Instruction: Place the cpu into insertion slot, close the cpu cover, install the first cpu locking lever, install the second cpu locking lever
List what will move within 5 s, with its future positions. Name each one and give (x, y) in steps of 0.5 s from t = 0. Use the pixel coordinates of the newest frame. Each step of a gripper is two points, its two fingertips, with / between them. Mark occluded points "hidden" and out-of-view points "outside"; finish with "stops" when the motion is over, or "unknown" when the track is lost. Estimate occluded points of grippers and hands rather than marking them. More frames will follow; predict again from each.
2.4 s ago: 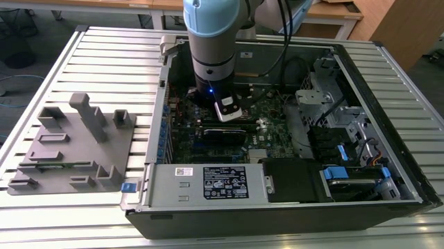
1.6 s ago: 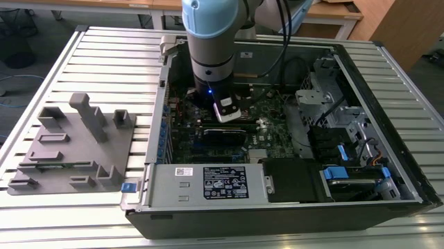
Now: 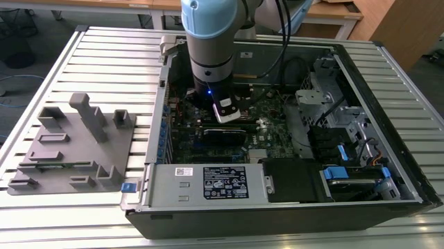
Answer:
metal cpu locking lever: (210, 113) (210, 113) (211, 113) (211, 113) (211, 113) (212, 112) (213, 111) (215, 110) (217, 110) (220, 109) (223, 109)
gripper: (217, 122)/(217, 122) (217, 123)/(217, 123) (217, 123)/(217, 122) (217, 122)/(217, 122) (217, 120)/(217, 120) (217, 118)/(217, 118) (217, 116)/(217, 116) (218, 116)/(217, 116) (218, 117)/(217, 117) (219, 117)/(219, 117) (225, 117)/(225, 117)

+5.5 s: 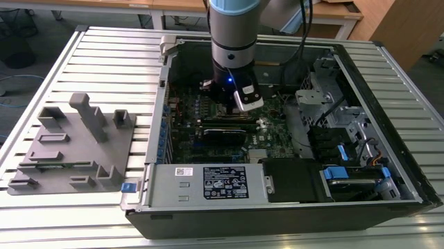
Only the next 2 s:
gripper: (232, 117)/(231, 117) (235, 115)/(235, 115) (235, 111)/(234, 111) stops

